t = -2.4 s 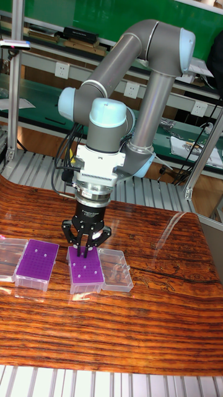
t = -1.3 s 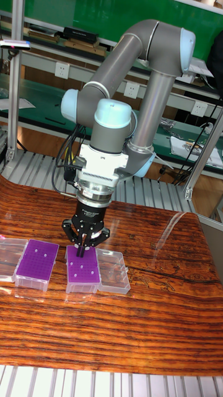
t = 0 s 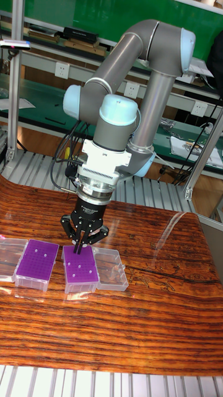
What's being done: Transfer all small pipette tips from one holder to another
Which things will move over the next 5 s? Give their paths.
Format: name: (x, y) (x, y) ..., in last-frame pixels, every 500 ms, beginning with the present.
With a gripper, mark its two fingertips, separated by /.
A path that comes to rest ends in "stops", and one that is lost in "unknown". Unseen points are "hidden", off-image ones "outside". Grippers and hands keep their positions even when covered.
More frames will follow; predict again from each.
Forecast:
small clear pipette tip: (77, 253) (76, 251) (76, 249) (73, 247) (66, 246) (59, 245) (52, 245) (46, 246) (42, 247) (40, 250) (38, 252)
black two-finger gripper: (75, 253)/(79, 254) (74, 251)/(78, 252) (73, 248)/(77, 249) (71, 246)/(75, 247) (64, 245)/(68, 246) (57, 244)/(61, 245) (50, 243)/(55, 244) (44, 244)/(49, 245) (40, 246)/(44, 247) (38, 249)/(42, 250) (36, 251)/(41, 252)

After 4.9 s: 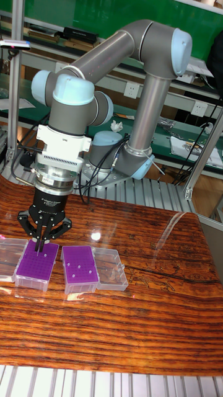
small clear pipette tip: (38, 252) (37, 253) (38, 254) (38, 255) (37, 256) (37, 257) (36, 258) (35, 260) stops
black two-finger gripper: (36, 251)/(41, 252) (35, 252)/(40, 253) (36, 253)/(40, 254) (36, 254)/(40, 255) (35, 255)/(40, 255) (35, 256)/(40, 256) (34, 257)/(39, 258) (33, 259)/(38, 260) (32, 260)/(37, 260) (32, 257)/(38, 257) (32, 255)/(39, 255)

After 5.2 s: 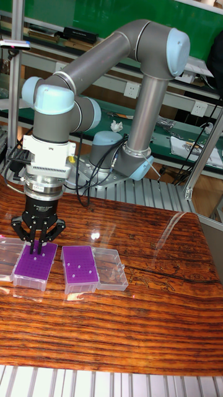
black two-finger gripper: (31, 254)/(39, 254) (39, 251)/(47, 252) (46, 249)/(54, 250) (52, 249)/(60, 250) (58, 255)/(66, 255) (62, 259)/(70, 260) (65, 263)/(73, 263) (65, 265)/(73, 265) (64, 266)/(72, 267) (64, 266)/(72, 267) (65, 265)/(73, 265)

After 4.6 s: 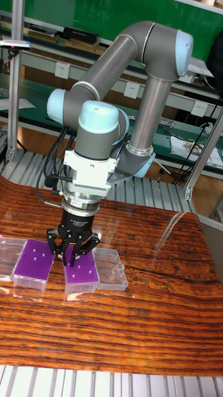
black two-finger gripper: (64, 265)/(72, 267) (66, 264)/(74, 265) (68, 264)/(75, 265) (68, 265)/(75, 266) (67, 266)/(73, 267) (67, 265)/(73, 267) (68, 265)/(73, 267) (67, 264)/(73, 266) (65, 262)/(72, 265) (63, 261)/(71, 264) (63, 261)/(70, 264)

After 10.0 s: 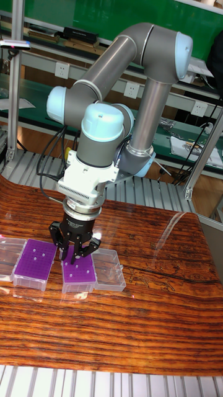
black two-finger gripper: (63, 260)/(72, 264) (63, 260)/(73, 264) (63, 260)/(74, 265) (62, 260)/(70, 264) (61, 260)/(65, 262) (60, 260)/(62, 261) (59, 259)/(61, 261) (60, 260)/(64, 262) (60, 260)/(66, 263) (61, 261)/(68, 264) (62, 263)/(70, 266)

